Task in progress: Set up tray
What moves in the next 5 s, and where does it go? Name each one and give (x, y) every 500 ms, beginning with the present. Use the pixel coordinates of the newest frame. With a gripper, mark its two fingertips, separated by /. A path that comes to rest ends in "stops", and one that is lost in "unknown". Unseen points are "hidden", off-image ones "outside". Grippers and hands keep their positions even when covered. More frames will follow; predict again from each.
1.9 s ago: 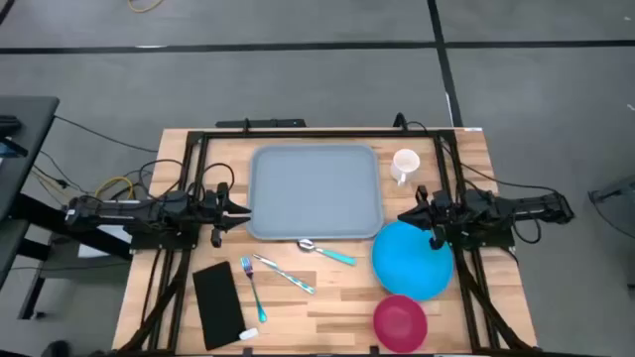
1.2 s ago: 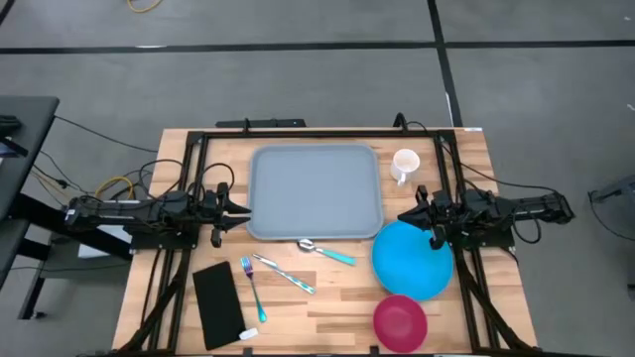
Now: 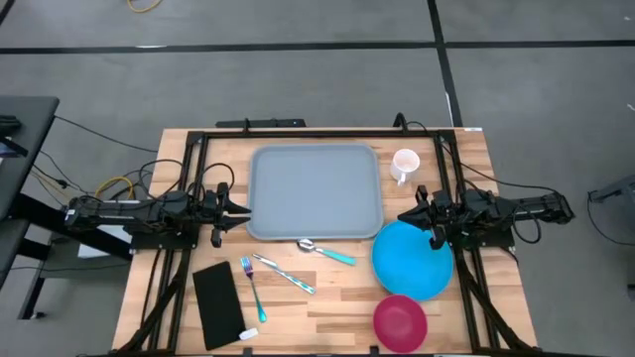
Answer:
robot's right gripper: (398, 218)/(398, 218) (398, 217)/(398, 217) (397, 212)/(397, 212) (401, 198)/(401, 198) (408, 177)/(408, 177) (383, 164)/(383, 164) (390, 161)/(390, 161) (403, 175)/(403, 175) (399, 180)/(408, 179) (398, 178)/(408, 179) (401, 178)/(403, 178)

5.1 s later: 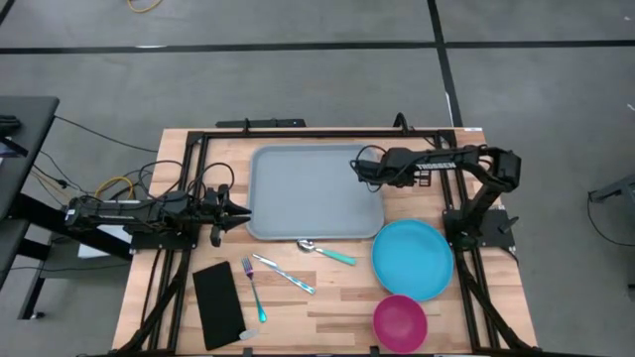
white mug: hidden hidden (369, 145) hidden hidden hidden hidden hidden hidden (359, 156) (359, 156)
robot's right gripper: (401, 178)/(403, 178) (400, 177)/(402, 177) (370, 161)/(373, 161) (364, 165)/(367, 164) (364, 164)/(367, 163) (364, 164)/(367, 164) (363, 167)/(366, 166) (361, 167)/(369, 166) (354, 167)/(366, 162) (351, 217)/(361, 208) (390, 236)/(400, 234)

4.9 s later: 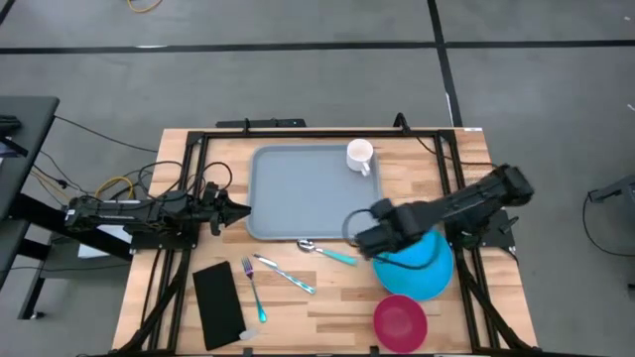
blue plate: (412, 260) (412, 260) (412, 260) (412, 260) (412, 260) (412, 260) (413, 257) (416, 252) (397, 233) (375, 214) (356, 209)
robot's right gripper: (381, 235)/(391, 231) (421, 257)/(430, 257) (414, 274)/(423, 276) (383, 257)/(391, 256) (371, 261)/(379, 260) (367, 266)/(374, 265) (373, 263)/(374, 263) (375, 257)/(376, 257) (365, 241)/(365, 241) (348, 227)/(348, 227) (337, 235)/(337, 235)

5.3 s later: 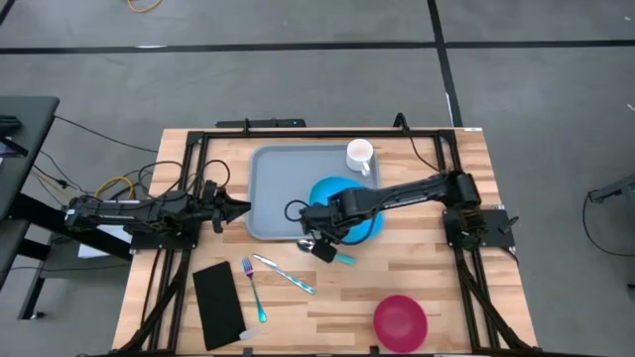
magenta bowl: (400, 323) (400, 323) (400, 323) (400, 323) (400, 323) (400, 323) (400, 323) (400, 323) (399, 323) (397, 325) (383, 310)
robot's right gripper: (330, 235)/(330, 235) (324, 223)/(324, 223) (320, 226)/(320, 226) (319, 227)/(321, 225) (307, 220)/(312, 213) (358, 243)/(364, 236) (413, 283)/(421, 279) (422, 322)/(430, 319) (421, 324)/(429, 321) (420, 325)/(423, 323) (406, 307)/(406, 307)

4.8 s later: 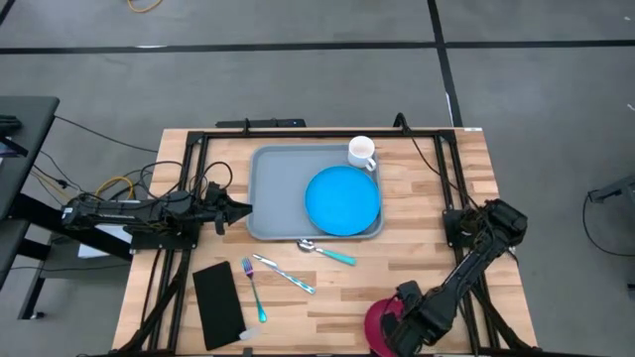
magenta bowl: (392, 328) (365, 272) (341, 209) (339, 196) (340, 200) (342, 197) stops
robot's left gripper: (253, 207)/(253, 210) (253, 207)/(253, 210) (253, 207)/(253, 210) (253, 207)/(254, 210) (254, 207)/(254, 210) (254, 207)/(254, 210) (254, 207)/(254, 210) (254, 207)/(254, 210) (253, 206)/(254, 209) (253, 201)/(253, 202) (249, 191)/(248, 192)
robot's right gripper: (413, 319)/(414, 319) (387, 260)/(387, 260) (358, 194)/(358, 194) (357, 189)/(357, 189) (358, 189)/(359, 189) (362, 187)/(363, 187) (360, 189)/(367, 185) (347, 176)/(355, 169) (356, 189)/(360, 179) (384, 203)/(382, 194) (389, 216)/(390, 210)

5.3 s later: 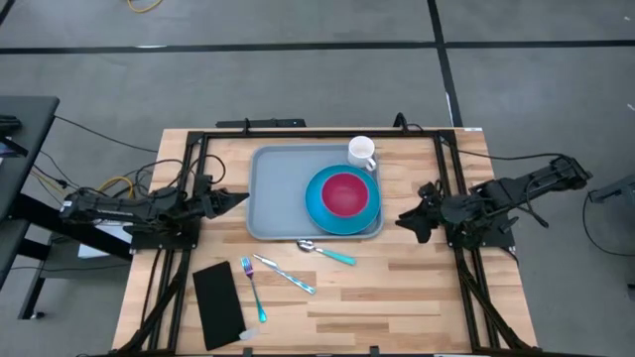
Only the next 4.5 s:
robot's left gripper: (250, 194)/(249, 195) (244, 226)/(245, 228) (225, 263)/(228, 269) (220, 259)/(223, 265) (219, 268)/(222, 274) (221, 266)/(224, 272) (220, 262)/(227, 273) (219, 263)/(224, 275) (222, 271)/(225, 279) (222, 273)/(222, 273)

